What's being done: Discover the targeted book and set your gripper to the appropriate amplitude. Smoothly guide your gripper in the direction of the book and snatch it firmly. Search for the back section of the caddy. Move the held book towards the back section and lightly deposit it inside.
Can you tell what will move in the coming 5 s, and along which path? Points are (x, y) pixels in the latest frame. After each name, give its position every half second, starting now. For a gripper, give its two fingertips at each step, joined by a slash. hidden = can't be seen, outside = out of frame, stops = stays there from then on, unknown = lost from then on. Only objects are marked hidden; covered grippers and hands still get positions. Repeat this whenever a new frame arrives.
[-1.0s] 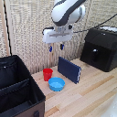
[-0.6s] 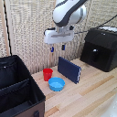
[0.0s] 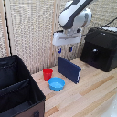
dark blue book: (69, 70) (69, 70) (69, 70) (69, 70) (69, 70) (70, 68) (71, 65) (74, 56) (75, 45) (76, 36) (76, 30)
gripper: (70, 51)/(61, 52) (71, 54)/(62, 56) (70, 59)/(62, 61) (71, 63)/(63, 65) (71, 65)/(62, 67) (68, 66)/(64, 67) (70, 63)/(68, 63) (76, 52)/(73, 52) (77, 42)/(75, 42) (80, 32)/(78, 32) (81, 26)/(79, 26)

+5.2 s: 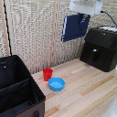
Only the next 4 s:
dark blue book: (76, 28) (69, 29) (60, 25) (52, 20) (37, 20) (22, 27) (12, 39) (5, 53) (0, 62)
gripper: (80, 24)/(78, 24) (74, 26)/(72, 25) (66, 27)/(65, 26) (57, 17)/(55, 16) (43, 15)/(42, 14) (30, 23)/(28, 22) (17, 32)/(16, 31) (4, 47)/(3, 46) (3, 62)/(2, 61)

